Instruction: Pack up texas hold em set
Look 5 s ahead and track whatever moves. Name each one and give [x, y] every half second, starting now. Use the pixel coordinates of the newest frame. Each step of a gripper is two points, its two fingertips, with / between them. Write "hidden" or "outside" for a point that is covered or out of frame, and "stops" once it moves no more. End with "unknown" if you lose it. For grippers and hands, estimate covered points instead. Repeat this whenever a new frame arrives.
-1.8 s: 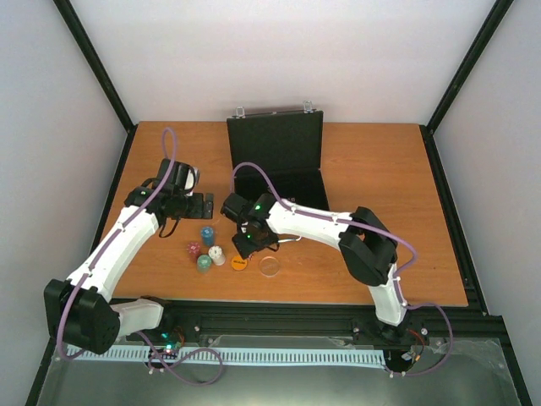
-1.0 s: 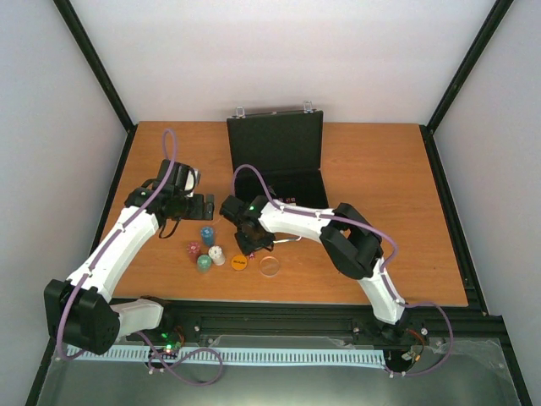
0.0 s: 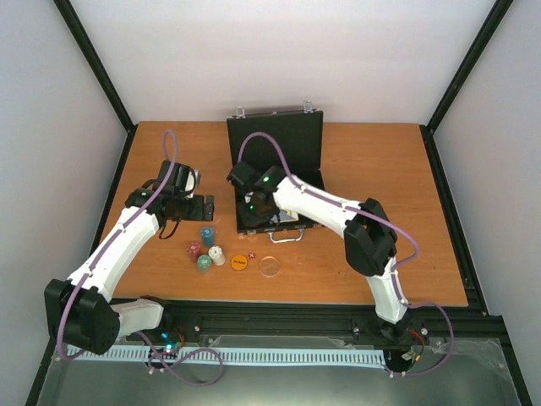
robot's right gripper: [252, 220]/[257, 218] [272, 199]/[276, 197] [270, 202]/[278, 199] [269, 200]/[277, 197] [255, 221]/[268, 214] [244, 262]/[258, 252] [244, 259]/[255, 251] [248, 258]/[257, 251] [255, 255]/[258, 254] [254, 224]/[257, 223] [267, 199]/[270, 198]

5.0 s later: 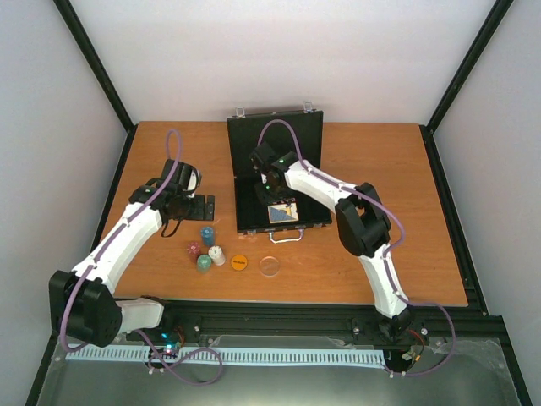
robot's right gripper: [267, 199]/[270, 199] [268, 201]/[271, 200] [270, 202]/[273, 201] [270, 200]/[276, 198] [272, 195]/[278, 193] [274, 203]/[280, 200] [273, 203]/[279, 200] [273, 193]/[279, 190] [276, 200]/[282, 198] stops

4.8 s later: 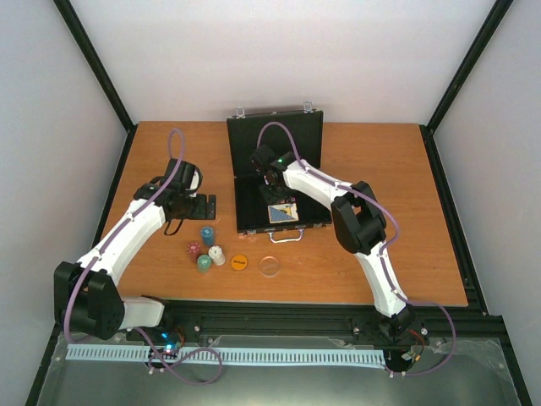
clear round dealer button: [270, 266] [270, 266] [270, 266] [270, 266] [270, 266] [270, 266] [270, 266] [270, 266] [267, 252] hidden [278, 189]
robot's right gripper: [274, 199]/[280, 197] [275, 200]/[281, 197] [270, 195]/[279, 191] [267, 197]/[294, 185] [261, 250]/[287, 232] [258, 272]/[282, 253] [260, 275]/[283, 257] [262, 272]/[277, 260] [258, 258]/[273, 247] [265, 194]/[282, 188] [268, 186]/[284, 181]

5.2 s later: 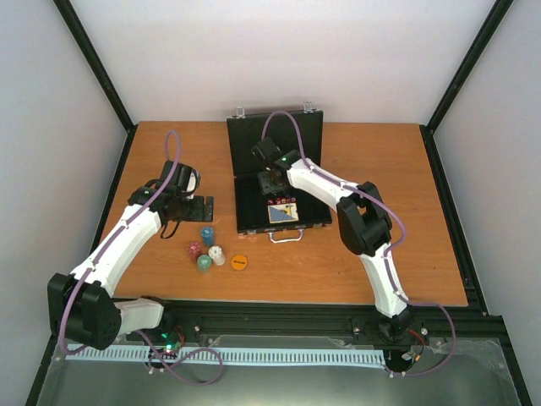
robot's left gripper: [181, 209]/[212, 211] [180, 210]/[212, 211] [181, 211]/[212, 211] [181, 211]/[212, 211] [178, 202]/[210, 201] [173, 196]/[207, 195] [173, 199]/[206, 198] [169, 200]/[203, 199] [162, 202]/[196, 199] stops
robot's right gripper: [267, 185]/[284, 181] [272, 187]/[288, 182] [272, 193]/[291, 187] [264, 186]/[291, 178] [251, 203]/[279, 191] [235, 264]/[260, 244] [229, 277]/[253, 256] [229, 276]/[253, 256] [231, 272]/[253, 253] [231, 272]/[252, 254] [234, 269]/[252, 254]

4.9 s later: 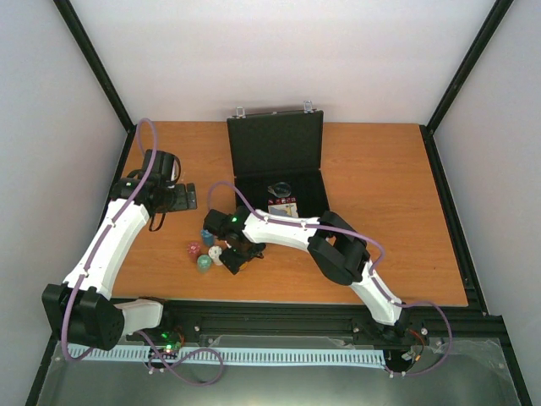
orange blind button: [239, 262] [239, 262] [242, 261] [244, 254] [257, 218] [280, 188] stops
robot's right gripper: [234, 269]/[252, 254] [233, 269]/[249, 255] [236, 266]/[247, 257] [236, 261]/[248, 252] [251, 217]/[263, 210] [273, 189]/[286, 185] [278, 183]/[290, 179] [276, 187]/[289, 183] [274, 188]/[288, 184] [270, 191]/[291, 185] [267, 178]/[294, 169]

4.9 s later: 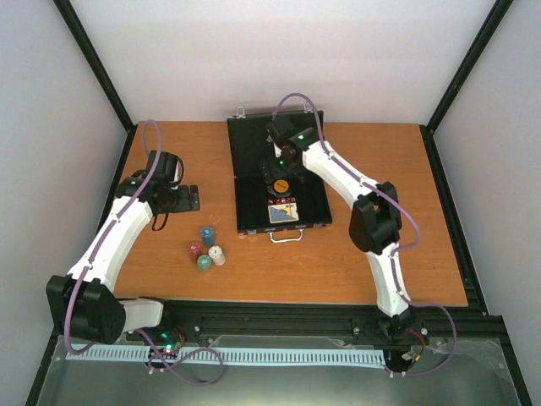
white poker chip stack: [217, 255] [217, 255] [217, 255] [217, 255] [223, 254] hidden [229, 252] [229, 252] [235, 243] hidden hidden
robot's left gripper: [162, 205]/[195, 200] [158, 206]/[192, 200] [151, 214]/[185, 206] [151, 215]/[185, 207] [152, 215]/[186, 207] [152, 216]/[186, 208] [153, 216]/[187, 208] [153, 216]/[187, 208] [153, 216]/[187, 208] [156, 215]/[190, 207] [158, 216]/[192, 208]
robot's right gripper: [266, 178]/[294, 170] [230, 253]/[254, 233] [209, 258]/[232, 241] [202, 256]/[223, 244] [215, 256]/[232, 246] [233, 264]/[250, 253] [215, 253]/[233, 241] [219, 258]/[234, 248] [229, 251]/[237, 245] [277, 197]/[288, 193] [301, 180]/[311, 177]

